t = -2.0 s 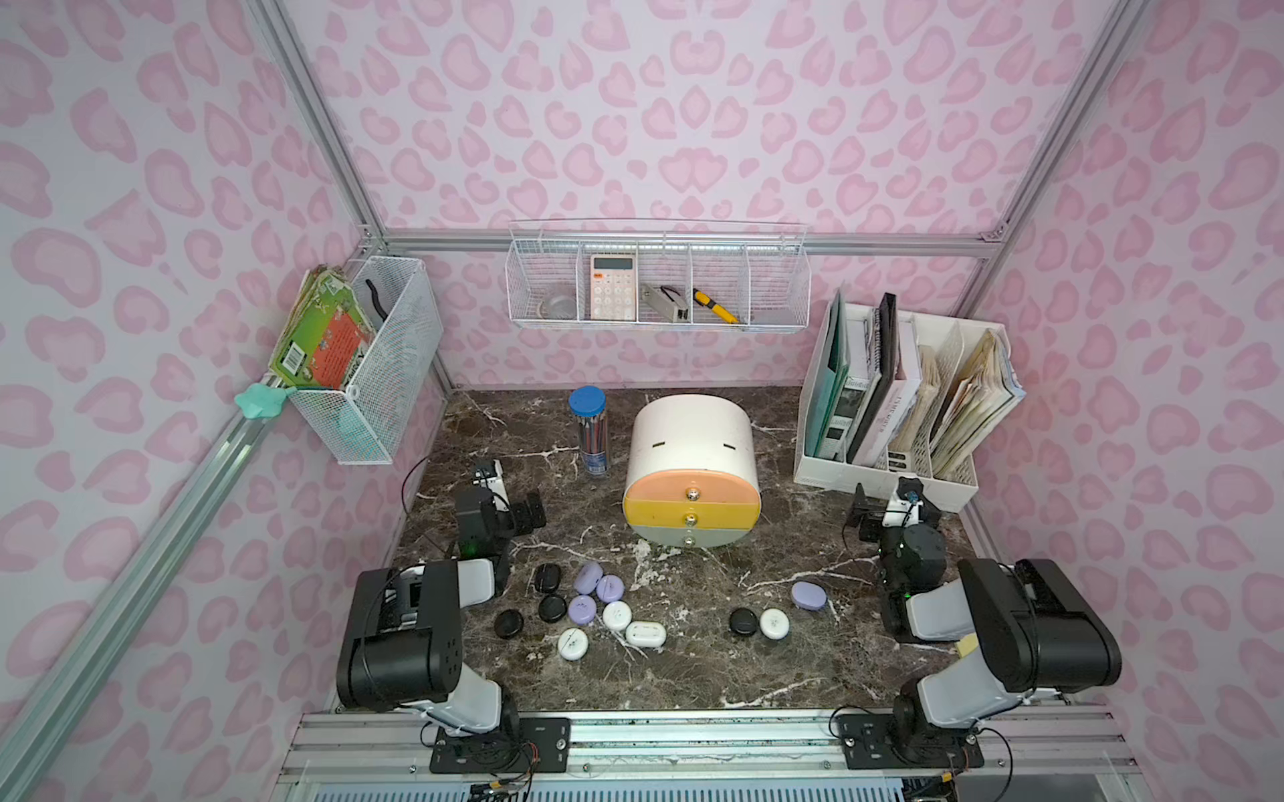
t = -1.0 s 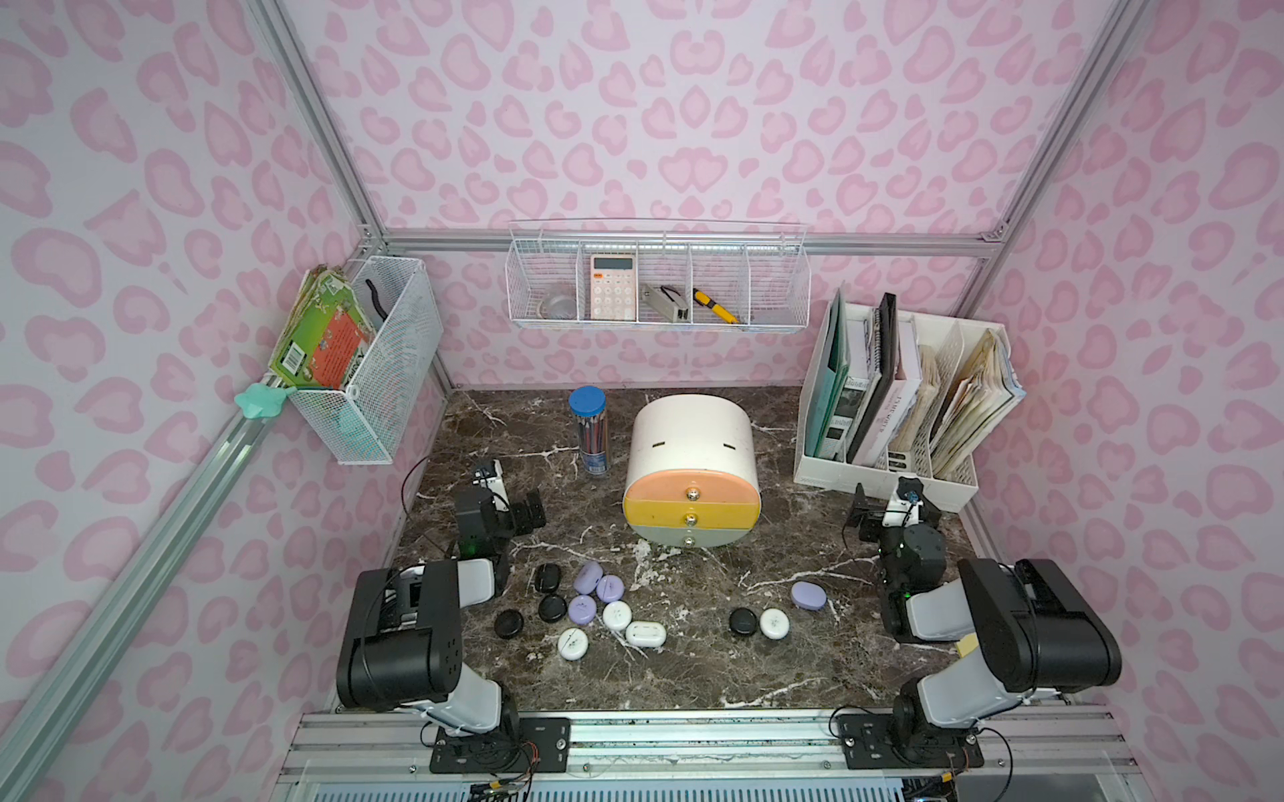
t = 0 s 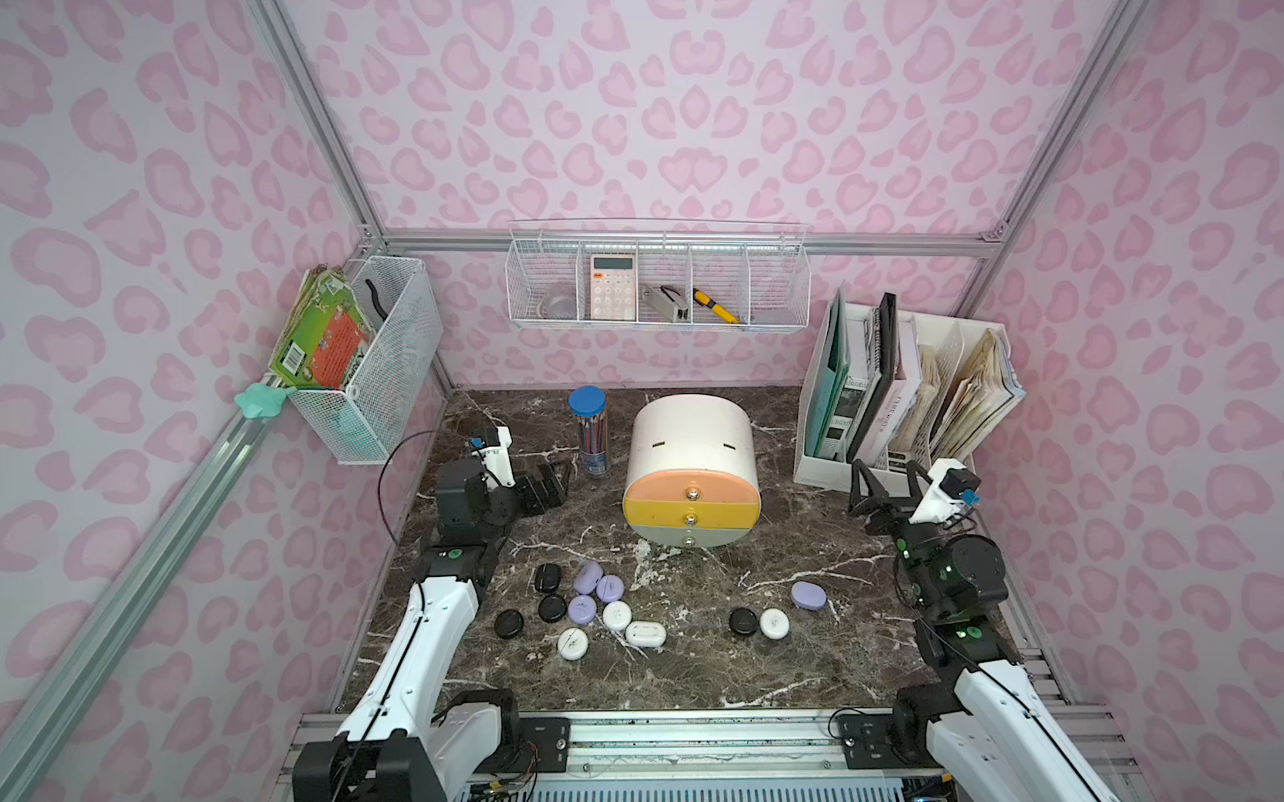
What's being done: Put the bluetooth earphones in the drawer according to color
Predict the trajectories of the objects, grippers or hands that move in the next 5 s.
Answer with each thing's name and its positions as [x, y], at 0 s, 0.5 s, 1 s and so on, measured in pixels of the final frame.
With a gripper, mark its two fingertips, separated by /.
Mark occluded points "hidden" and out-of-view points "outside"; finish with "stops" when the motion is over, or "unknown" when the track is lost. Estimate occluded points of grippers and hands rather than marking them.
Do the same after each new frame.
round white drawer cabinet: [692, 469] [692, 469] [692, 469] [678, 469] [684, 460] [688, 452] [686, 445] [684, 444] [676, 437] [674, 435] [666, 413]
orange drawer: [692, 485] [692, 485] [692, 485] [674, 483] [686, 473] [698, 463] [704, 453] [702, 452] [692, 445] [690, 443] [671, 385]
robot's left gripper: [529, 474]/[570, 463] [571, 490]/[597, 477] [539, 495]/[574, 480] [546, 511]/[575, 486] [571, 503]/[597, 482] [581, 503]/[607, 484] [593, 503]/[621, 486] stops
robot's right gripper: [856, 462]/[906, 463] [809, 464]/[831, 468] [750, 475]/[776, 466] [733, 485]/[760, 467] [725, 516]/[750, 498] [745, 469]/[770, 465] [742, 464]/[764, 461] [709, 468]/[728, 461] [694, 457]/[709, 453] [694, 453]/[707, 450] [705, 460]/[706, 460]

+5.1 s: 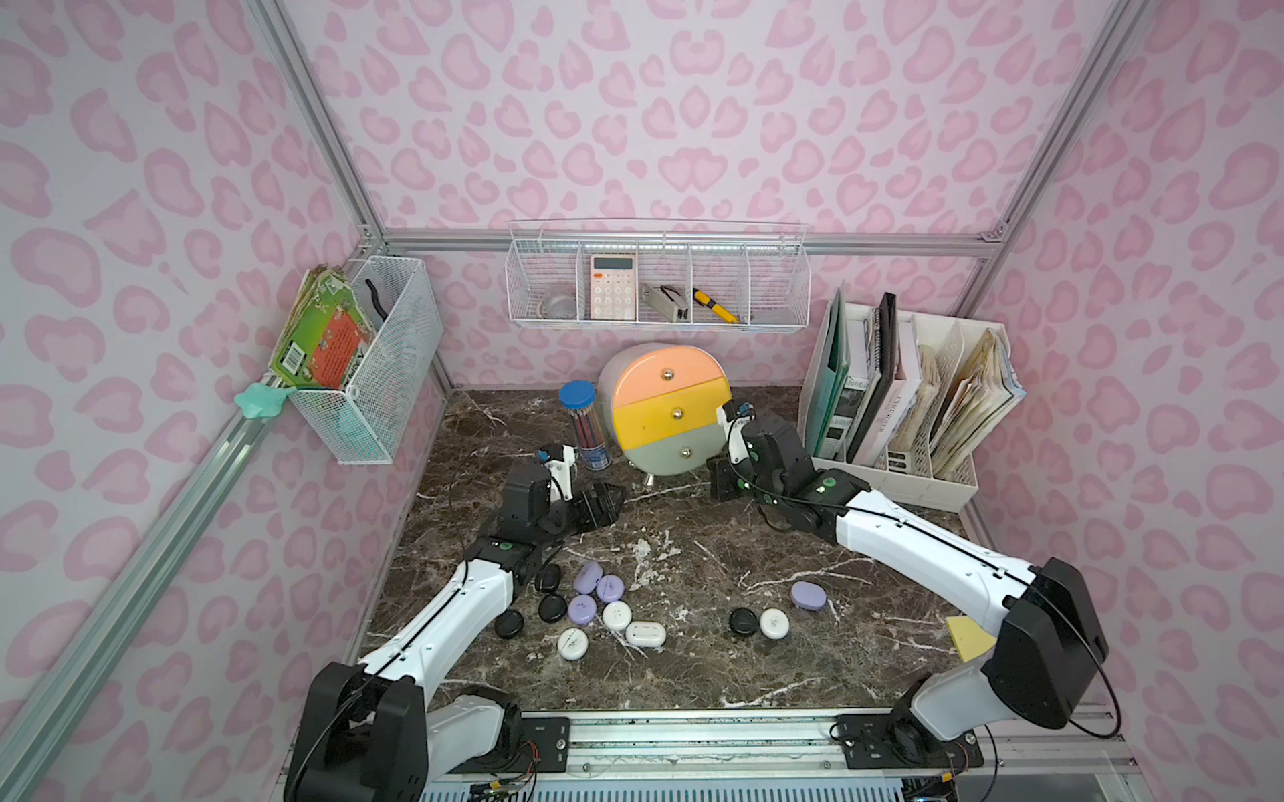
round white drawer cabinet: [664, 407] [660, 403] [660, 403] [660, 403] [660, 403] [661, 404] [676, 416] [691, 421] [698, 433] [698, 446] [699, 449]
orange drawer: [666, 371] [660, 351] [660, 351] [660, 351] [660, 351] [661, 352] [673, 364] [692, 371] [699, 389] [698, 409] [699, 415]
robot's left gripper: [592, 501]/[627, 491] [580, 503]/[617, 491] [577, 499]/[615, 487] [575, 501]/[613, 488] [575, 501]/[613, 488] [575, 501]/[613, 488] [576, 502]/[613, 489] [576, 497]/[613, 484] [591, 457]/[626, 440] [610, 416]/[644, 400] [638, 390]/[671, 374]
robot's right gripper: [707, 462]/[708, 462] [724, 480]/[726, 479] [729, 433]/[743, 434] [712, 419]/[722, 423] [698, 420]/[706, 424] [697, 424]/[700, 425] [712, 449]/[717, 449] [725, 481]/[730, 479] [728, 506]/[734, 503] [732, 521]/[738, 517] [733, 525]/[739, 522]

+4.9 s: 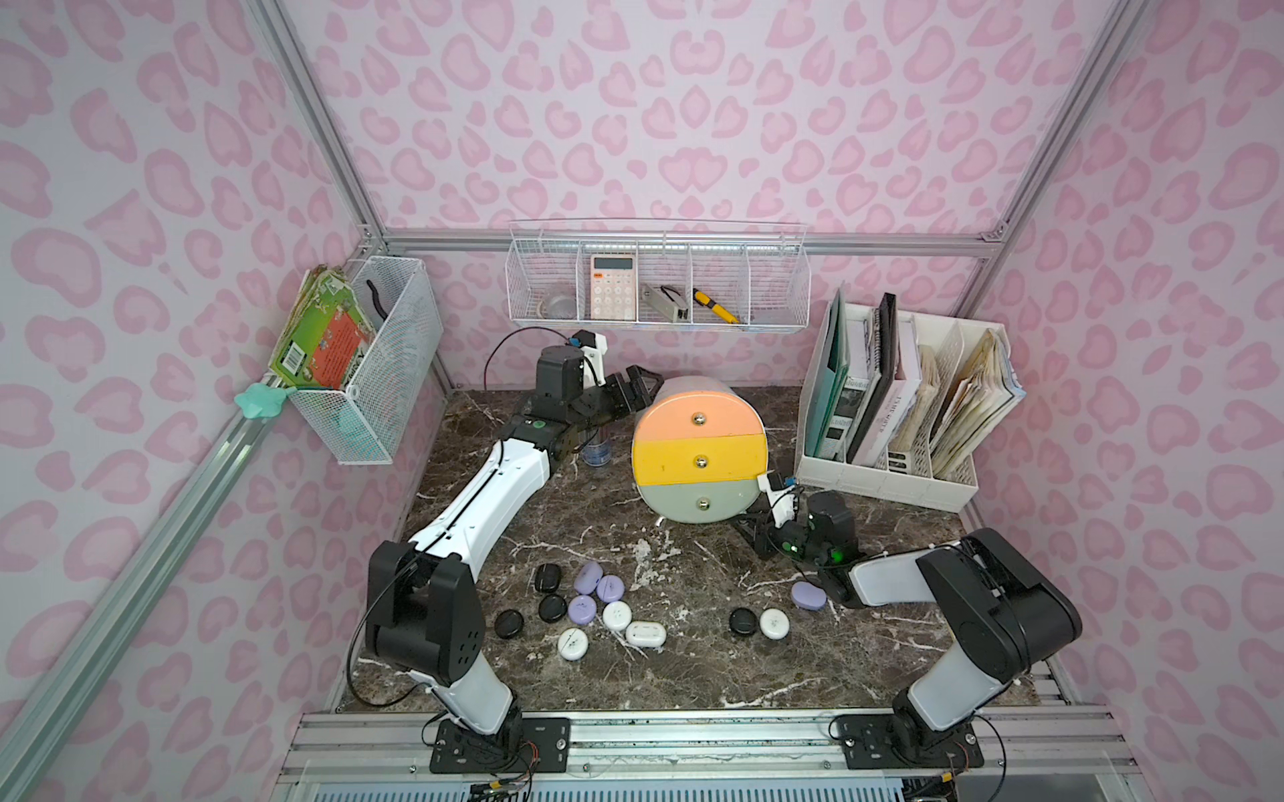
round white drawer cabinet: [698, 449] [704, 449] [721, 453] [756, 457] [756, 457] [752, 457] [752, 457] [752, 457] [740, 467] [732, 475] [730, 475]
orange drawer: [698, 415] [704, 417] [730, 434] [790, 469] [790, 469] [786, 471] [786, 471] [786, 471] [770, 482] [752, 495] [750, 495]
robot's left gripper: [630, 395]/[663, 379] [665, 395]/[700, 386] [673, 407]/[710, 404] [684, 471]/[722, 469] [668, 462]/[708, 459] [645, 484]/[687, 481] [642, 489]/[683, 483] [645, 518]/[680, 505] [641, 523]/[677, 509] [623, 529]/[663, 512] [612, 541]/[652, 520]
robot's right gripper: [733, 525]/[739, 522] [736, 523]/[743, 521] [741, 529]/[752, 527] [758, 561]/[774, 563] [788, 529]/[804, 531] [777, 491]/[791, 490] [815, 468]/[833, 469] [814, 416]/[835, 420] [759, 437]/[779, 434] [827, 453]/[847, 459] [808, 480]/[825, 487]

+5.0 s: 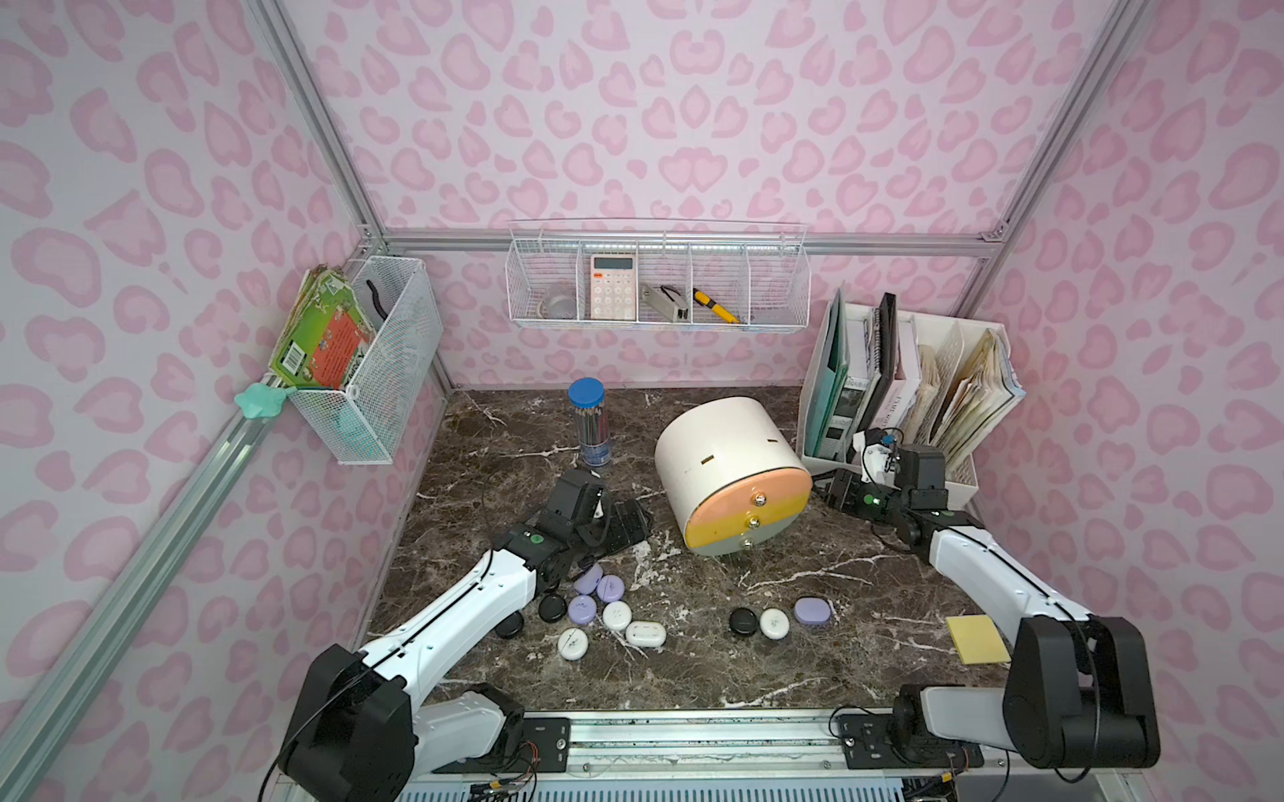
round white drawer cabinet: [730, 475] [710, 483] [698, 483] [698, 483] [684, 473] [676, 464] [674, 459] stops
orange drawer: [750, 495] [716, 503] [706, 501] [706, 501] [695, 488] [691, 474] [694, 469] [694, 469] [694, 463] stops
robot's left gripper: [612, 541]/[652, 520] [598, 538]/[637, 514] [579, 547]/[620, 523] [577, 546]/[618, 522] [574, 550]/[614, 525] [573, 552]/[613, 527] [579, 550]/[617, 525] [607, 565]/[641, 538] [609, 553]/[643, 527] [604, 531]/[639, 506] [597, 521]/[632, 497]
robot's right gripper: [808, 480]/[825, 487] [770, 467]/[786, 472] [786, 458]/[805, 464] [772, 529]/[790, 530] [739, 514]/[754, 515] [727, 492]/[742, 494] [723, 505]/[740, 501] [698, 481]/[712, 476] [696, 472]/[707, 469] [700, 463]/[714, 460] [711, 468]/[719, 466]

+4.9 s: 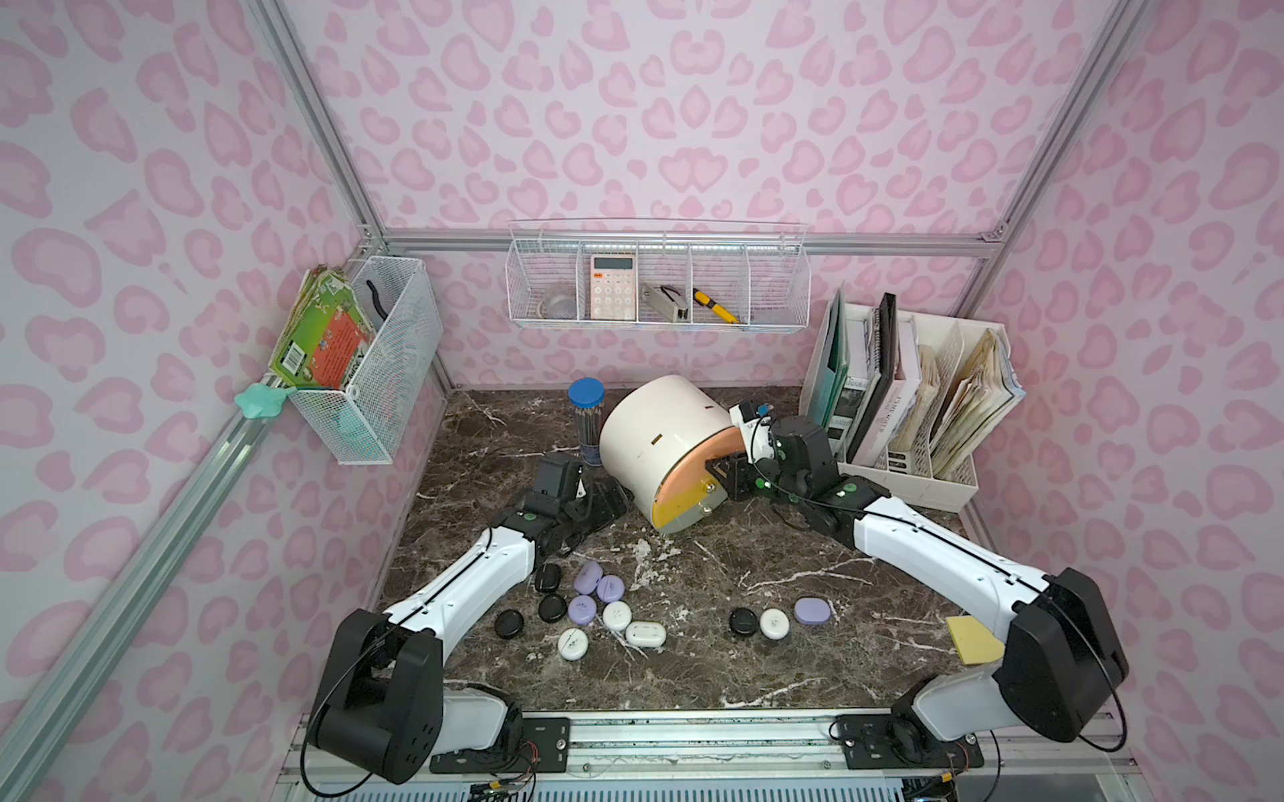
orange drawer: [700, 459] [714, 475] [718, 479] stops
black oval earphone case: [548, 577] [548, 577] hidden hidden [548, 577] [548, 577] [540, 603] [528, 646] [530, 651] [538, 646] [542, 636]
black round earphone case: [552, 608] [552, 608] [552, 608] [552, 608] [552, 608] [552, 608] [535, 636] [508, 684] stops
purple oval earphone case: [588, 577] [588, 577] [588, 577] [588, 577] [588, 577] [588, 577] [606, 566] [636, 547] stops
purple round earphone case: [582, 608] [582, 608] [582, 608] [582, 608] [582, 608] [582, 608] [586, 622] [594, 646] stops
white round earphone case: [572, 644] [572, 644] [572, 644] [572, 644] [572, 644] [572, 644] [575, 656] [580, 678] stops
robot's left gripper: [598, 521]/[633, 496] [593, 520]/[629, 496] [573, 530]/[612, 505] [537, 573]/[579, 543] [510, 596]/[555, 560] [534, 583]/[562, 565] [545, 577]/[558, 567] [535, 585]/[561, 568] [517, 649]/[549, 620] [531, 656]/[556, 633] [541, 641]/[563, 621]
robot's right gripper: [707, 464]/[714, 462] [732, 494]/[740, 492] [743, 504]/[751, 502] [747, 511]/[764, 507] [761, 528]/[790, 518] [771, 547]/[803, 537] [770, 554]/[802, 545] [767, 561]/[799, 552] [762, 577]/[793, 568] stops

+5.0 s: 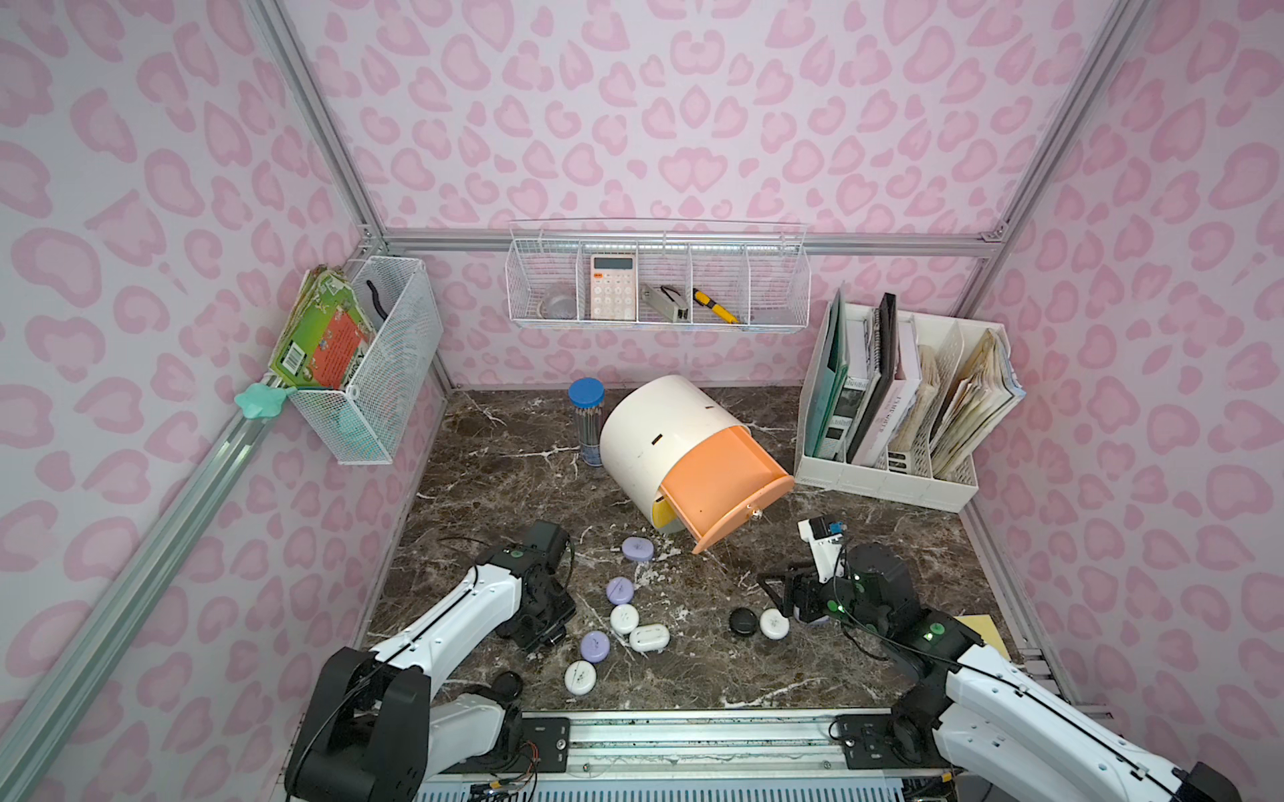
black oval earphone case: [542, 636] hidden hidden hidden hidden hidden hidden hidden hidden [718, 499] [718, 499]
white round earphone case: [774, 624] [774, 624] hidden hidden hidden hidden hidden hidden hidden [795, 606] [795, 606]
robot's left gripper: [541, 641]/[563, 621] [557, 558]/[581, 541] [620, 494]/[646, 481] [667, 476]/[693, 467] [682, 477]/[709, 469] [677, 487]/[704, 480] [701, 480]/[728, 475] [677, 481]/[733, 472] [591, 530]/[646, 515] [508, 611]/[558, 572] [489, 669]/[531, 617]
robot's right gripper: [759, 578]/[788, 568] [758, 583]/[788, 575] [733, 632]/[758, 617] [741, 628]/[771, 620] [737, 629]/[766, 618] [732, 627]/[762, 615] [732, 621]/[759, 611] [725, 615]/[751, 606] [723, 619]/[743, 610] [719, 634]/[747, 621] [717, 638]/[741, 625]

